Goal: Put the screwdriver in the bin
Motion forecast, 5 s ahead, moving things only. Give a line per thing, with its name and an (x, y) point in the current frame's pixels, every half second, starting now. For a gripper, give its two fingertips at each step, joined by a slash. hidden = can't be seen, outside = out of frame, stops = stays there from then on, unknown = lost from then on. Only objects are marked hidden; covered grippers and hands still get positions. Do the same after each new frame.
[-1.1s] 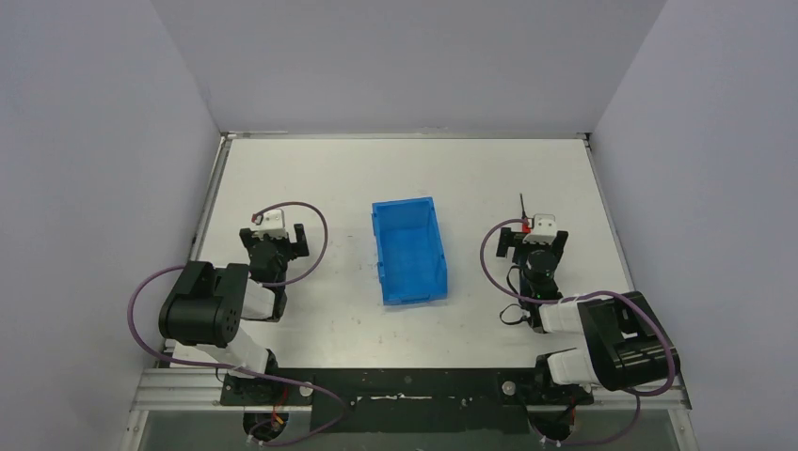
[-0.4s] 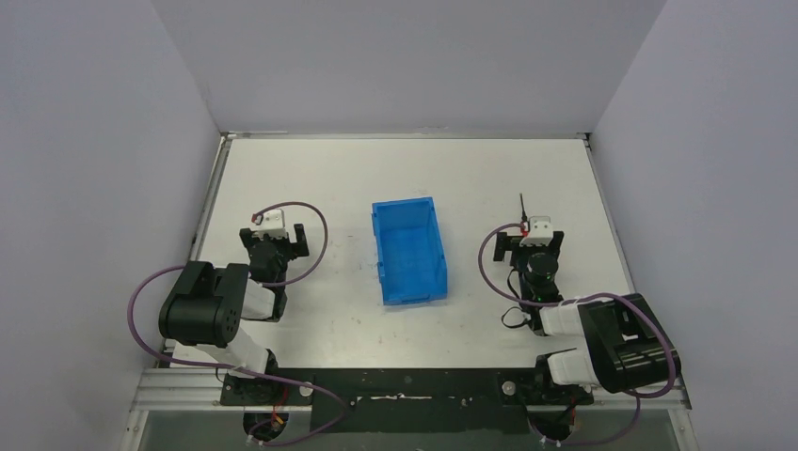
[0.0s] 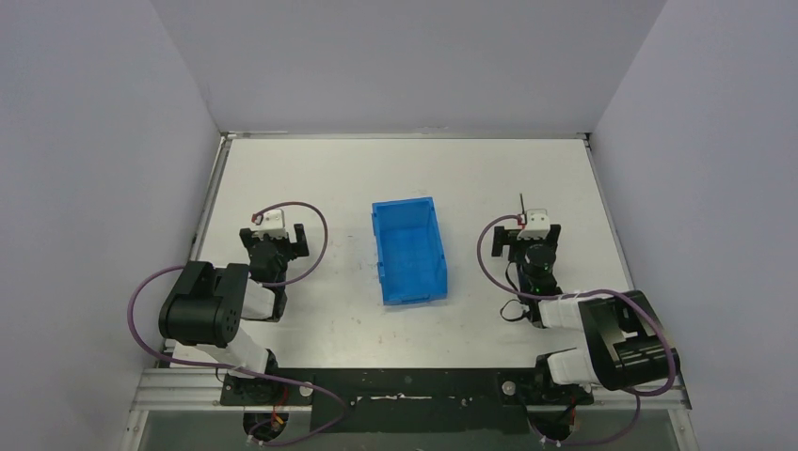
red-handled screwdriver: (525, 218) (525, 218) (525, 218) (525, 218) (525, 218) (525, 218) (527, 210) (538, 179) (548, 141) (519, 135) (456, 144)
right gripper: (499, 228)/(556, 225) (505, 182)/(568, 180) (508, 173)/(575, 166) (515, 178)/(576, 177) (514, 205)/(562, 207) (518, 223)/(546, 226) (525, 217)/(536, 218) (534, 189)/(546, 190) (542, 156)/(555, 158) (514, 153)/(527, 154) (453, 163)/(467, 163)

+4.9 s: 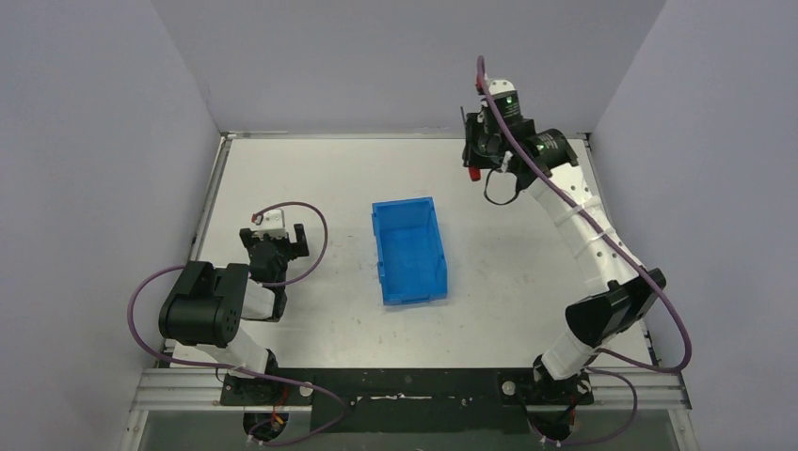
red-handled screwdriver: (469, 143) (425, 144) (407, 172) (409, 219) (405, 253) (404, 262) (410, 259) stops
right gripper: (466, 162)/(480, 162) (422, 165)/(437, 165) (405, 191)/(419, 190) (406, 233)/(420, 232) (402, 263)/(415, 260) (399, 269)/(415, 266) (391, 263)/(426, 258) (382, 225)/(433, 222) (385, 186)/(448, 180) (449, 169)/(514, 167) (523, 153)/(590, 156)

